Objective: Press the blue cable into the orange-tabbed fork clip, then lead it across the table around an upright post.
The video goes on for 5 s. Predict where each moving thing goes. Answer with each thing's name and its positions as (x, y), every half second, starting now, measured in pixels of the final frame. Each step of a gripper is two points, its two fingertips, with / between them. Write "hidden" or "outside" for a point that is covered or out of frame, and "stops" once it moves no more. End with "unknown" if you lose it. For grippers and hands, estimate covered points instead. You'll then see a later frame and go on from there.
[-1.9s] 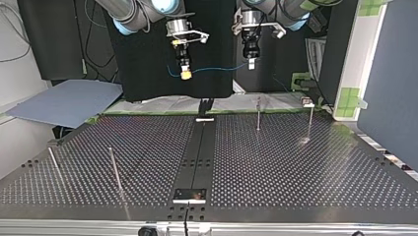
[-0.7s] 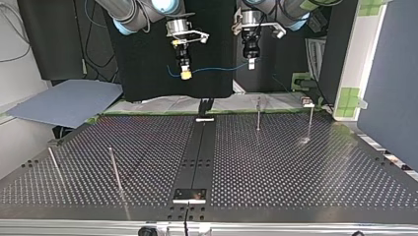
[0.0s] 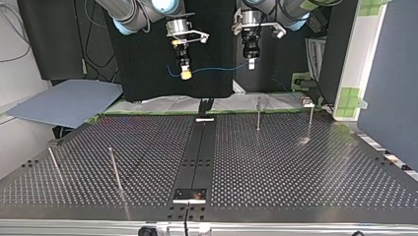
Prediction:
blue cable: (211, 68) (211, 68) (211, 68) (211, 68) (214, 61) (215, 57) (217, 62) (219, 70) (222, 73) (226, 79) (227, 86)
left gripper: (185, 74)/(187, 78) (185, 74)/(187, 78) (185, 74)/(187, 78) (185, 74)/(187, 78) (187, 65)/(188, 69) (185, 57)/(186, 61) (187, 63)/(188, 67) (191, 72)/(192, 76) (191, 75)/(192, 79) (189, 80)/(191, 83) (187, 85)/(189, 89)
right gripper: (251, 65)/(251, 68) (251, 65)/(251, 68) (251, 65)/(251, 68) (251, 65)/(251, 68) (251, 59)/(251, 63) (251, 58)/(250, 61) (253, 62)/(253, 67) (257, 68)/(256, 73) (263, 72)/(263, 76) (270, 78)/(269, 82) (273, 86)/(272, 89)

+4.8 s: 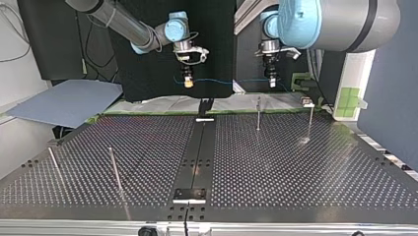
blue cable: (227, 83) (226, 90) (226, 95) (225, 98) (224, 101) (224, 103) stops
left gripper: (188, 83)/(189, 86) (186, 89)/(188, 93) (184, 94)/(185, 97) (180, 96)/(181, 100) (176, 99)/(177, 102) (173, 101)/(174, 104) (170, 103)/(171, 106) stops
right gripper: (273, 83)/(272, 86) (272, 91)/(271, 94) (271, 98)/(271, 101) (272, 102)/(271, 105) (273, 106)/(272, 109) (274, 109)/(273, 112) (276, 110)/(275, 113) (278, 111)/(277, 114) (274, 106)/(273, 109) (271, 99)/(270, 102) (270, 95)/(268, 98)

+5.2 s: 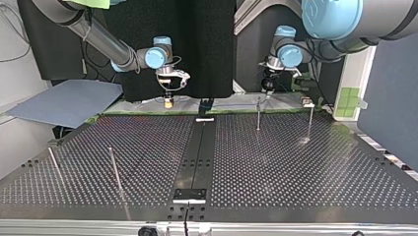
right gripper: (269, 95)/(268, 98) (267, 96)/(266, 99) (265, 96)/(264, 99) (263, 95)/(263, 99) (263, 95)/(263, 98) (261, 96)/(260, 100) (257, 99)/(256, 102) (253, 101)/(252, 104) (249, 105)/(248, 108) (248, 110)/(248, 113) (248, 112)/(247, 115)

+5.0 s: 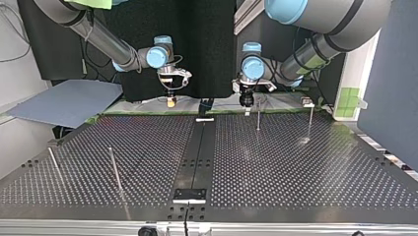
blue cable: (216, 106) (216, 106) (216, 107) (216, 108) (216, 108) (215, 108) (215, 110) (213, 117) (207, 131) (199, 146) (192, 160)
left gripper: (170, 103)/(171, 106) (171, 102)/(172, 106) (171, 102)/(172, 106) (171, 102)/(172, 106) (171, 102)/(172, 106) (171, 103)/(172, 106) (171, 103)/(172, 107) (169, 110)/(170, 113) (164, 121)/(166, 125) (154, 133)/(155, 137) (142, 144)/(144, 148)
right gripper: (248, 112)/(247, 115) (248, 111)/(247, 115) (247, 113)/(246, 116) (246, 116)/(246, 119) (246, 115)/(246, 118) (246, 113)/(246, 116) (245, 114)/(244, 117) (240, 119)/(240, 122) (233, 125)/(233, 128) (229, 134)/(229, 138) (226, 144)/(225, 148)

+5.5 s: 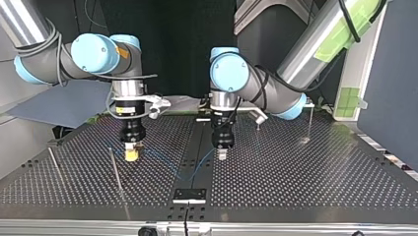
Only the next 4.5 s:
blue cable: (185, 175) (174, 182) (159, 184) (143, 180) (136, 177) (136, 175) (143, 170) (149, 166) (155, 161) (160, 156)
left gripper: (130, 155)/(132, 159) (118, 157)/(120, 162) (88, 162)/(90, 167) (61, 165)/(64, 169) (48, 165)/(51, 169) (45, 163)/(48, 168) (52, 159)/(55, 163) (60, 155)/(62, 159) (69, 149)/(71, 153) (82, 140)/(84, 144)
right gripper: (222, 155)/(222, 159) (210, 164)/(210, 169) (194, 172)/(194, 177) (176, 175)/(175, 179) (161, 179)/(160, 183) (152, 182)/(151, 186) (156, 174)/(156, 178) (160, 166)/(160, 170) (164, 160)/(164, 164) (164, 160)/(163, 164)

